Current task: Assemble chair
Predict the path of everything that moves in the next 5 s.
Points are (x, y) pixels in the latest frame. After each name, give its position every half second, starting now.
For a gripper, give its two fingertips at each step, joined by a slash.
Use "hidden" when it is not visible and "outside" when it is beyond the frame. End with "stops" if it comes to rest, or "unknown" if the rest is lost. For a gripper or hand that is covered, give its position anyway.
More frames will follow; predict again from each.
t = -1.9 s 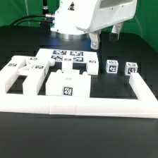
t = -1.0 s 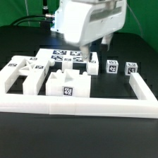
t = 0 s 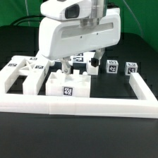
white chair seat: (69, 84) (69, 84) (69, 84) (69, 84) (70, 85) (71, 85) (72, 85) (84, 87) (100, 88) (112, 89) (112, 90)
gripper: (71, 73)/(92, 67) (68, 73)/(94, 68) (71, 75)/(99, 75) (79, 84)/(107, 85) (81, 86)/(103, 87) (91, 86)/(94, 86) (92, 86)/(93, 86) (112, 88)/(114, 88) (125, 90)/(127, 90) (131, 91)/(132, 91) (127, 85)/(136, 84)

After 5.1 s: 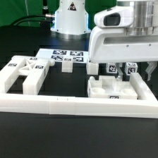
gripper: (126, 81)/(141, 80) (97, 62)/(125, 62) (91, 64)/(120, 64) (78, 69)/(102, 69) (78, 69)/(102, 68) (80, 70)/(101, 68) (84, 69)/(106, 66) (87, 67)/(110, 63) (82, 62)/(104, 62) (80, 66)/(103, 66) (80, 67)/(102, 68)

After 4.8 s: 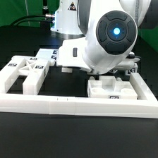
white chair leg: (92, 66) (92, 66) (95, 53) (98, 43) (100, 44) (104, 42) (108, 47) (117, 53) (124, 58) (128, 63) (131, 69)
gripper: (80, 67)/(102, 68) (84, 67)/(97, 68) (89, 65)/(99, 65) (92, 44)/(103, 44) (92, 51)/(103, 51) (98, 43)/(110, 43) (105, 42)/(118, 42) (107, 47)/(120, 47) (118, 53)/(131, 53) (128, 65)/(140, 65) (126, 68)/(138, 67)

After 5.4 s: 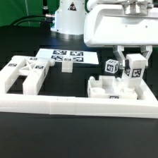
white chair seat: (112, 90) (110, 89) (107, 89) (107, 89) (107, 89) (107, 89) (107, 89) (106, 89) (107, 89) (114, 89) (118, 89)
white chair leg: (133, 73) (129, 74) (125, 75) (126, 75) (126, 75) (126, 75) (125, 75) (124, 75) (126, 75) (130, 76) (136, 77)
gripper: (128, 68)/(140, 68) (121, 71)/(134, 71) (117, 73)/(137, 72) (114, 65)/(142, 64) (115, 58)/(143, 58) (111, 63)/(139, 60) (111, 66)/(139, 63) (119, 66)/(132, 65) (120, 65)/(133, 66) (124, 65)/(137, 67) (130, 65)/(141, 68)

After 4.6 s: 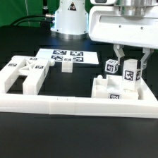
white chair leg: (132, 76) (137, 77) (138, 77) (138, 77) (138, 77) (138, 77) (139, 77) (138, 77) stops
gripper: (125, 65)/(138, 68) (130, 65)/(142, 68) (124, 64)/(150, 70) (128, 64)/outside (127, 67)/(157, 67) (127, 69)/(153, 67) (134, 68)/(146, 67) (133, 68)/(146, 67) (132, 67)/(146, 69) (135, 67)/(145, 70) (133, 66)/(148, 71)

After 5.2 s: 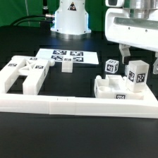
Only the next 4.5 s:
gripper: (131, 65)/(151, 72) (126, 65)/(155, 70) (124, 66)/(156, 68) (125, 68)/(153, 66) (131, 68)/(143, 67) (131, 67)/(144, 67) (131, 66)/(145, 68) (134, 66)/(146, 68) (136, 65)/(145, 69) (132, 63)/(152, 71)

